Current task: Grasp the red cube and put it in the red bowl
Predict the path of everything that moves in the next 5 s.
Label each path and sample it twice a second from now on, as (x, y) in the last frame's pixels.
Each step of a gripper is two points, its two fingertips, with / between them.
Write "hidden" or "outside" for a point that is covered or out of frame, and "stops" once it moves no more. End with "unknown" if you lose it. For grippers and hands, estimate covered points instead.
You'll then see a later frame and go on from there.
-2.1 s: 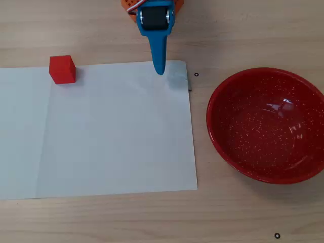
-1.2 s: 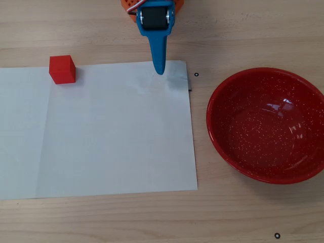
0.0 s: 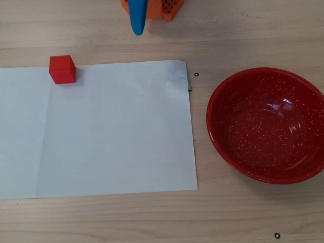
blue gripper: (138, 34)/(139, 33) (114, 16)/(115, 15) (84, 15)/(87, 13) (58, 22)/(62, 20) (53, 33)/(55, 25) (53, 52)/(53, 30) (56, 71)/(56, 35) (56, 81)/(57, 43) (57, 91)/(58, 50) (58, 96)/(60, 55) (59, 100)/(61, 59)

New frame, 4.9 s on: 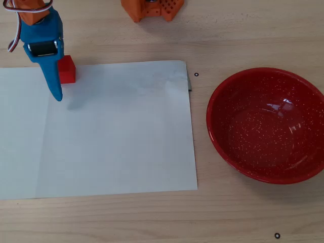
red cube: (62, 69) (62, 69) (59, 63) (56, 55) (79, 59) (181, 67) (252, 59) (267, 87) (266, 112) (261, 136) (259, 146)
blue gripper: (59, 100)/(61, 58) (60, 94)/(61, 60) (58, 80)/(57, 54) (54, 74)/(54, 46) (79, 81)/(80, 48) (183, 90)/(176, 56) (258, 81)/(239, 51) (278, 106)/(257, 82) (265, 84)/(250, 69) (244, 50)/(237, 44) (219, 46)/(216, 43)

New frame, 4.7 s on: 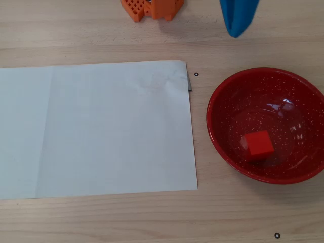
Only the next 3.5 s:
blue gripper: (235, 37)/(232, 34) (208, 53)/(206, 50) (181, 68)/(180, 65) (159, 80)/(159, 77) (159, 77)/(159, 75) (159, 75)/(159, 73) (156, 74)/(156, 72) (156, 74)/(156, 72)

